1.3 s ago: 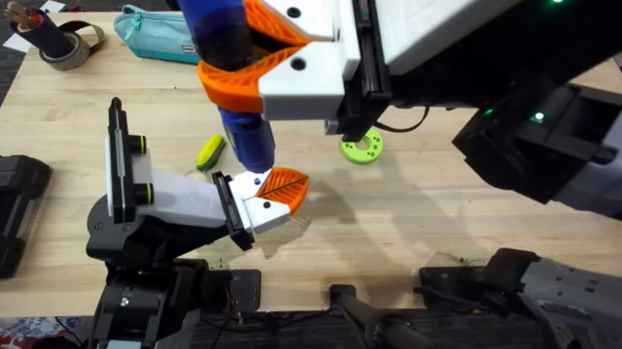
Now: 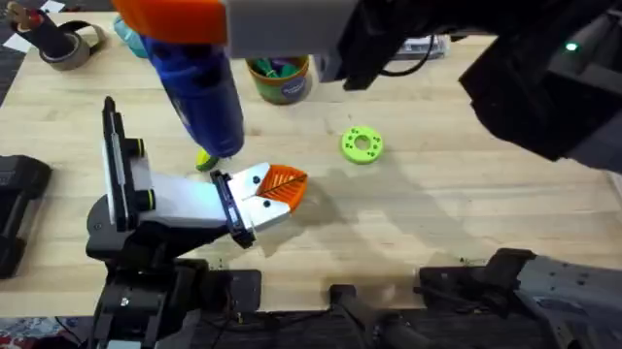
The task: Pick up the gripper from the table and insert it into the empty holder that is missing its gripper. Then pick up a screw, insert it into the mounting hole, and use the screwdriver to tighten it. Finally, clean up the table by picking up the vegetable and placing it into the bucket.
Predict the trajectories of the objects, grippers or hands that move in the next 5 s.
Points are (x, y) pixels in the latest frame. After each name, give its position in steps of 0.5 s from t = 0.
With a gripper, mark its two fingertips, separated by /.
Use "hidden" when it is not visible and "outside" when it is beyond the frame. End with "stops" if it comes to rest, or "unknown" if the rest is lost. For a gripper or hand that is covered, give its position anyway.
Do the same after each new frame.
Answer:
blue electric screwdriver: (189, 47) (201, 62) (214, 77) (224, 89) (224, 90) (224, 91) (225, 94) (226, 95) (226, 96) (226, 96) (222, 84)
robot's right gripper: outside (130, 4)/(130, 2) (191, 75)/(190, 73) (190, 77)/(190, 75) (190, 80)/(190, 78) (191, 81)/(190, 79) (192, 83)/(192, 82) (194, 86)/(193, 84) (194, 87)/(194, 86) (195, 88)/(194, 86) (192, 82)/(192, 81)

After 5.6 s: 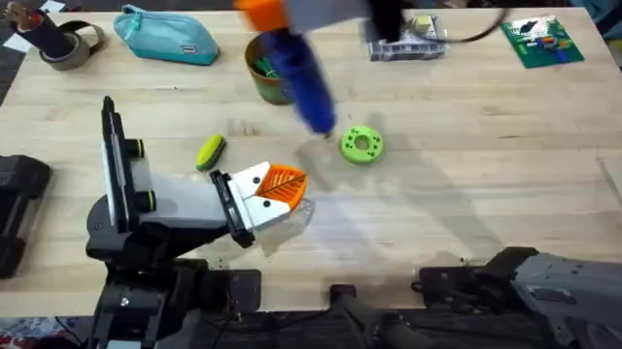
blue electric screwdriver: (287, 53) (414, 50) (418, 64) (448, 111) (446, 113) (443, 116) stops
robot's left gripper: (307, 177)/(307, 177) (307, 177)/(307, 177) (307, 177)/(307, 177) (307, 177)/(307, 177) (307, 177)/(307, 177) (294, 155)/(321, 202) (272, 128)/(310, 170) (219, 90)/(273, 111) (213, 88)/(263, 93) stops
robot's right gripper: outside (383, 11)/(383, 11) (396, 44)/(396, 43) (419, 108)/(419, 107) (417, 111)/(417, 111) (416, 120)/(416, 108) (410, 121)/(417, 89) (429, 12)/outside (446, 34)/(501, 17) stops

